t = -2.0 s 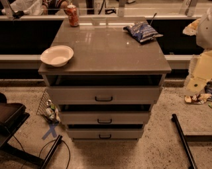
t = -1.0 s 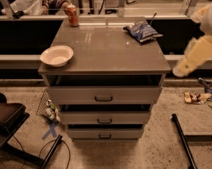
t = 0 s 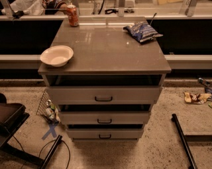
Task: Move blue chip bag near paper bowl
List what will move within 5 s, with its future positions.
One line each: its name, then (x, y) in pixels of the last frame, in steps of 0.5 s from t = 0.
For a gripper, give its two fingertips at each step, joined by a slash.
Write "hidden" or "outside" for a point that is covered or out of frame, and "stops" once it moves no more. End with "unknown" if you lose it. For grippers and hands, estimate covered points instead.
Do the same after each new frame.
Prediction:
blue chip bag: (142, 32) (142, 32) (142, 32) (142, 32) (142, 32) (142, 32) (141, 32) (138, 31) (136, 30) stops
robot gripper with yellow fingers: (154, 3)/(155, 1) (147, 6)/(149, 4) (140, 9)/(142, 6) (134, 15)/(136, 12) (132, 24)/(134, 19) (131, 32)/(134, 25) (129, 36)/(132, 28) (131, 36)/(133, 30) (132, 36)/(134, 31) (133, 35)/(135, 31) (133, 35)/(135, 31)

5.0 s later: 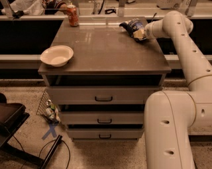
robot gripper with yellow fingers: (133, 35)/(135, 31) (133, 34)/(135, 31) (133, 34)/(135, 31) (133, 34)/(135, 31) (133, 34)/(135, 31) (133, 34)/(135, 31) (133, 34)/(135, 31) (133, 34)/(135, 31) (133, 34)/(135, 31) (133, 35)/(135, 31) (129, 37)/(132, 31)

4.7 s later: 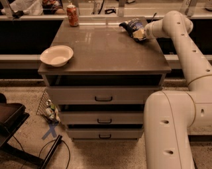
blue chip bag: (135, 29) (136, 30) (136, 30) (138, 28) (144, 22) (148, 17) (148, 18) (141, 22) (126, 30) (113, 38) (108, 43)
robot gripper with yellow fingers: (133, 35)/(134, 31) (128, 38)/(131, 31) (130, 37)/(132, 31) (136, 33)/(138, 29) (145, 25)/(145, 22) (148, 21)/(149, 17) (148, 21)/(149, 18) (143, 26)/(143, 22) (131, 34)/(130, 30) (118, 42)/(118, 38) (113, 47)/(113, 42)

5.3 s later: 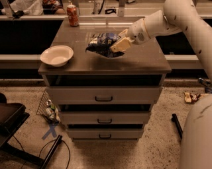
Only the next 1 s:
blue chip bag: (106, 45) (105, 48) (107, 55)
robot gripper with yellow fingers: (112, 49)/(111, 44) (110, 51)/(110, 43) (108, 53)/(112, 39)

